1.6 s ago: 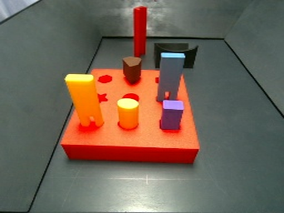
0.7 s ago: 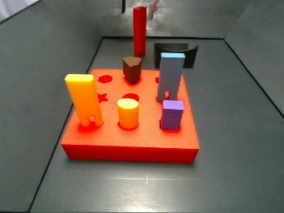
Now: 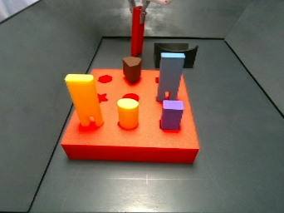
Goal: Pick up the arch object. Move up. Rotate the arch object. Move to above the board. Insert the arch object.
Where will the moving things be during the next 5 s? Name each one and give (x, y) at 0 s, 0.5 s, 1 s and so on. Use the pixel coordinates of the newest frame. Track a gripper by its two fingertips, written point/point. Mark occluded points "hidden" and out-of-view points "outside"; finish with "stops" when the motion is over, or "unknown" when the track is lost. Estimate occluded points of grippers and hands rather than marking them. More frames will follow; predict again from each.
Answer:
red arch block: (138, 32) (138, 32) (138, 32) (132, 21) (127, 11) (125, 6) (125, 5) (124, 5) (124, 17) (126, 33) (126, 38)
gripper: (145, 24)/(132, 21) (144, 24)/(134, 21) (144, 24)/(134, 21) (144, 9)/(134, 7) outside outside outside outside (132, 3)/(118, 3) (132, 26)/(119, 25) (142, 25)/(113, 24)

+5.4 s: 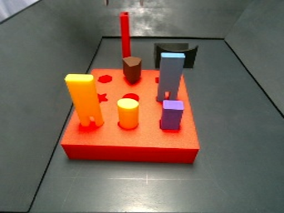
red arch block: (126, 38) (126, 38) (126, 38) (126, 38) (126, 38) (126, 38) (126, 38) (124, 35) (120, 17) (114, 1) (112, 0)
gripper: (141, 5)/(110, 6) (139, 4)/(110, 2) (137, 6)/(113, 1) (133, 7)/(117, 0) (128, 7)/outside (124, 8)/(125, 0) (124, 28)/(126, 18) (125, 31)/(126, 27) (118, 8)/(119, 4) outside outside

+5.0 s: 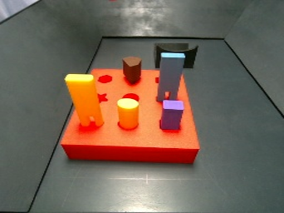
red arch block: (112, 0) hidden hidden hidden (136, 1) (139, 2) (150, 5) (164, 22) (169, 43) (170, 50) (162, 65)
red peg board: (132, 113) (132, 113) (132, 113) (132, 113) (132, 113) (132, 113) (132, 113) (132, 113) (132, 113) (131, 114) (125, 117)
yellow two-pronged block: (85, 101) (85, 101) (85, 101) (85, 101) (85, 101) (85, 101) (85, 101) (85, 101) (85, 101) (83, 102) (76, 105)
yellow oval peg: (128, 114) (128, 114) (128, 114) (128, 114) (128, 114) (128, 114) (128, 114) (128, 114) (128, 114) (127, 114) (121, 117)
purple rectangular block: (172, 115) (172, 115) (172, 115) (172, 115) (172, 115) (172, 115) (172, 115) (172, 115) (172, 115) (171, 116) (165, 118)
blue two-pronged block: (170, 77) (170, 77) (170, 77) (170, 77) (170, 77) (170, 77) (170, 77) (170, 77) (170, 77) (169, 77) (164, 80)
brown angular peg: (132, 70) (132, 70) (132, 70) (132, 70) (132, 70) (132, 70) (132, 70) (132, 70) (132, 70) (131, 70) (126, 72)
gripper: outside outside outside outside outside outside outside (182, 10)/(162, 10) (179, 34)/(161, 33) (182, 40)/(163, 39) (170, 60)/(153, 60)

